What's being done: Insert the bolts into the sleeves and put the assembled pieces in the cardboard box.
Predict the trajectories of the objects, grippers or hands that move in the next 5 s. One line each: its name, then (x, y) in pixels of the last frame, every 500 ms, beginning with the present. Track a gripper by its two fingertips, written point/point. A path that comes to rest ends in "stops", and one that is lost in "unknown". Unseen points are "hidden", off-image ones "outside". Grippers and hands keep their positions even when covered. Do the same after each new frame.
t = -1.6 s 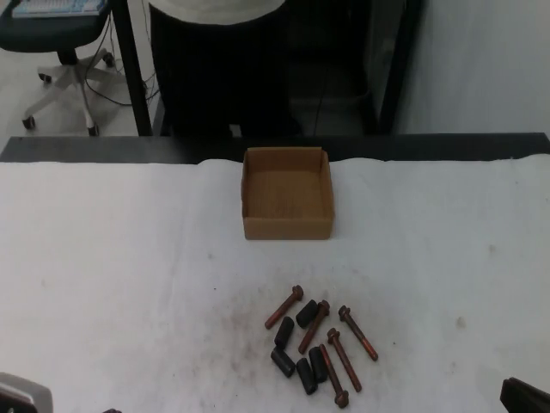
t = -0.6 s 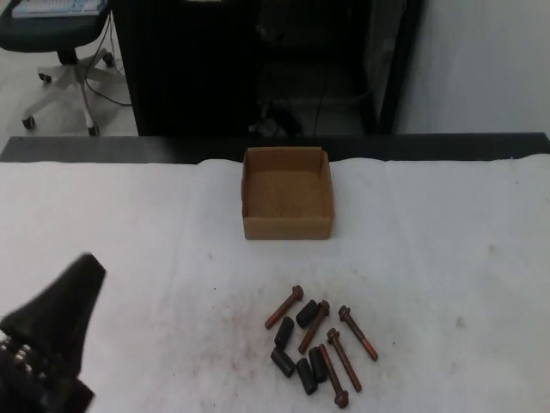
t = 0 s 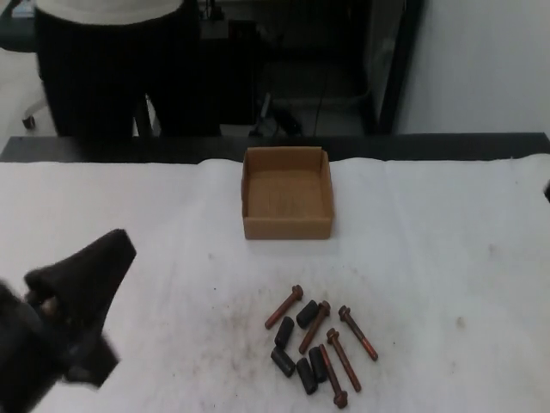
rusty bolt: (284, 307) (284, 307) (284, 307) (284, 307) (284, 307) (284, 307) (284, 307) (282, 303) (267, 282) (186, 227) (158, 352)
left gripper: (120, 231)/(132, 250) (210, 258)/(218, 271) (300, 285)/(304, 291) (290, 296)/(305, 307) (277, 306)/(296, 320) (281, 299)/(297, 311) (277, 305)/(293, 317) (282, 299)/(290, 305) (267, 273)/(275, 279) (182, 211)/(191, 219) (155, 333)/(168, 344)
right gripper: (547, 188)/(547, 196) (485, 208)/(484, 219) (422, 228)/(421, 241) (424, 243)/(423, 256) (425, 247)/(424, 260) (425, 247)/(424, 261) (425, 247)/(424, 261) (425, 247)/(424, 261) (419, 246)/(418, 260) (357, 244)/(357, 259) (296, 293)/(303, 313)

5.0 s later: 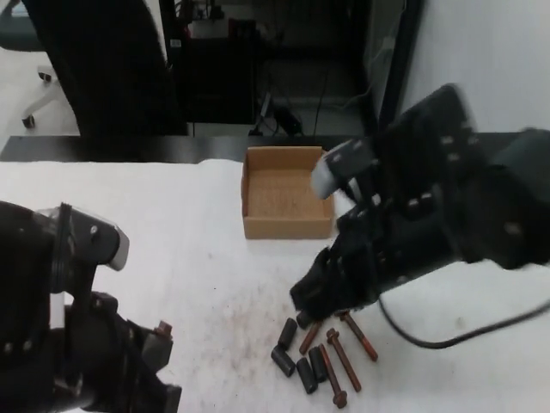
rusty bolt: (158, 352) (157, 349) (156, 347) (155, 346) (154, 345) (153, 345) (151, 342) (150, 341) (160, 321) (210, 220) (254, 139)
black sleeve: (283, 361) (283, 361) (283, 361) (283, 361) (283, 361) (283, 361) (283, 362) (284, 363) (284, 351) (280, 293) (276, 244)
left gripper: (155, 333)/(168, 344) (153, 330)/(167, 342) (152, 328)/(166, 339) (151, 327)/(165, 338) (150, 326)/(165, 338) (149, 326)/(164, 337) (147, 323)/(161, 334) (145, 322)/(160, 333) (156, 300)/(170, 312) (210, 191)/(222, 204) (256, 102)/(266, 118)
right gripper: (296, 293)/(303, 313) (289, 308)/(297, 330) (283, 324)/(290, 348) (281, 328)/(290, 355) (279, 333)/(290, 362) (278, 337)/(289, 366) (282, 345)/(286, 366) (287, 353)/(279, 363) (286, 341)/(279, 353) (282, 289)/(275, 304) (278, 245)/(271, 264)

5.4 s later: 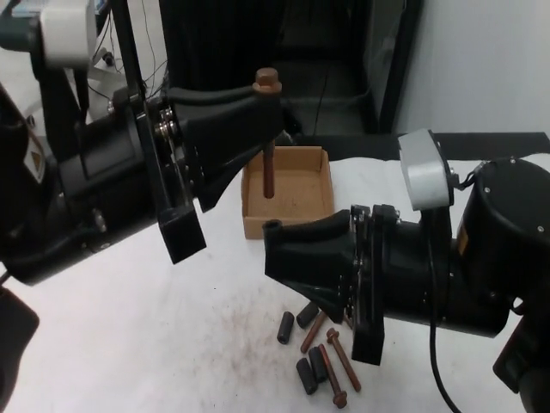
rusty bolt: (267, 132) (271, 134) (259, 122) (259, 122) (261, 128) (263, 133) (265, 137) (266, 144) (270, 149) (272, 158) (277, 165)
black sleeve: (273, 237) (271, 230) (275, 196) (272, 220) (270, 219) (269, 218) (268, 217) (269, 214) (272, 188) (273, 181) (276, 176)
left gripper: (269, 98)/(278, 114) (272, 100)/(283, 116) (260, 89)/(271, 105) (260, 89)/(271, 105) (263, 95)/(273, 111) (265, 101)/(275, 116) (266, 104)/(277, 120) (268, 110)/(278, 126) (272, 116)/(282, 131) (259, 115)/(285, 143) (239, 111)/(268, 142)
right gripper: (275, 238)/(267, 258) (272, 231)/(264, 252) (276, 198)/(266, 222) (272, 222)/(264, 244) (271, 221)/(263, 243) (270, 220)/(261, 242) (269, 219)/(260, 241) (270, 215)/(261, 237) (272, 190)/(262, 214) (273, 183)/(263, 207) (276, 176)/(266, 198)

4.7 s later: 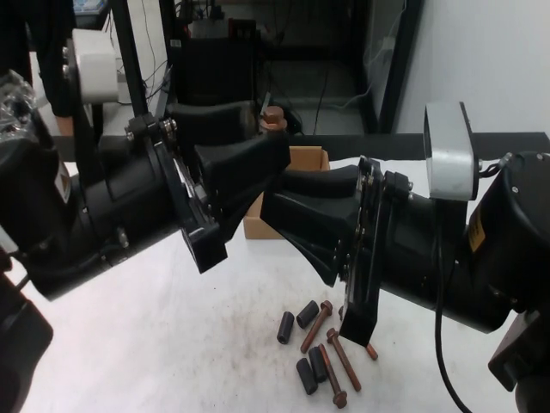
rusty bolt: (273, 162) (279, 166) (285, 171) (287, 159) (276, 150) (272, 177) (275, 194) (278, 197) stops
black sleeve: (273, 180) (279, 174) (284, 167) (286, 149) (274, 140) (270, 170) (274, 189) (277, 193) stops
left gripper: (253, 114)/(286, 148) (230, 110)/(256, 138) (208, 106)/(225, 128) (190, 188)/(205, 202) (194, 281)/(211, 292) (199, 287)/(216, 299) (215, 300)/(231, 313) (241, 321)/(258, 336) (256, 340)/(272, 355) (254, 355)/(270, 370) (252, 356)/(268, 372)
right gripper: (273, 182)/(263, 206) (278, 173)/(269, 193) (282, 164)/(274, 181) (283, 144)/(276, 157) (273, 135)/(266, 144) (266, 136)/(267, 151) (306, 153)/(310, 171) (375, 185)/(373, 200) (402, 227)/(396, 243) (368, 285)/(357, 307) (362, 307)/(350, 326)

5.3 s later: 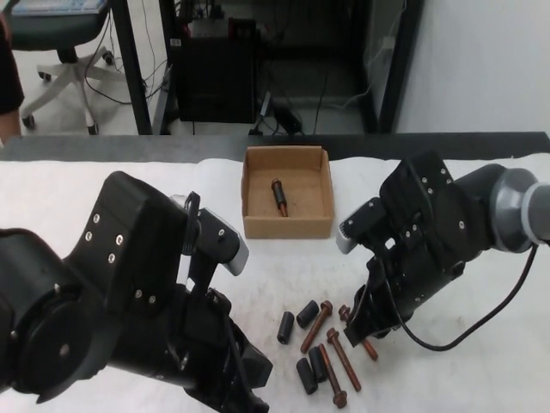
rusty bolt: (357, 332) (357, 328) (356, 323) (355, 318) (405, 256) (440, 217) (450, 209) (460, 202) stops
left gripper: (251, 355)/(267, 372) (250, 353)/(266, 370) (249, 351)/(266, 368) (248, 349)/(265, 366) (266, 329)/(285, 340) (276, 317)/(297, 325) (275, 316)/(297, 325) (274, 315)/(297, 324) (276, 319)/(296, 327) (278, 323)/(294, 330) (279, 327)/(293, 332)
right gripper: (363, 314)/(350, 331) (361, 311)/(348, 326) (358, 308)/(346, 320) (355, 305)/(345, 315) (399, 234)/(391, 246) (430, 188)/(423, 202) (440, 180)/(433, 194) (450, 172)/(443, 186) stops

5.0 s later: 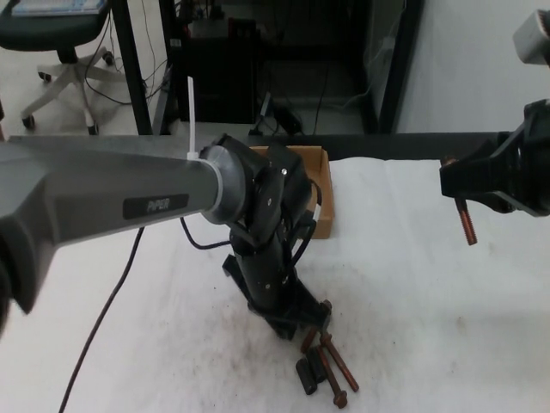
rusty bolt: (459, 200) (424, 131) (363, 95) (302, 116) (284, 100) (278, 115) (275, 128) (274, 133) (272, 138) (273, 137) (273, 129)
black sleeve: (286, 324) (288, 225) (283, 248) (274, 210) (274, 208) (275, 211) (275, 212) (276, 215) (277, 217) (277, 210) (275, 206)
left gripper: (279, 327)/(293, 332) (284, 226)/(296, 236) (282, 249)/(294, 268) (276, 214)/(288, 235) (277, 212)/(290, 234) (278, 214)/(290, 235) (278, 215)/(290, 236) (278, 217)/(290, 238) (278, 219)/(290, 240) (279, 212)/(292, 233) (276, 208)/(289, 228)
right gripper: (449, 169)/(442, 183) (419, 100)/(411, 113) (361, 59)/(352, 76) (299, 81)/(289, 98) (280, 65)/(270, 82) (273, 80)/(263, 99) (270, 94)/(260, 112) (268, 98)/(258, 116) (266, 102)/(257, 120) (267, 100)/(258, 117) (267, 92)/(257, 110)

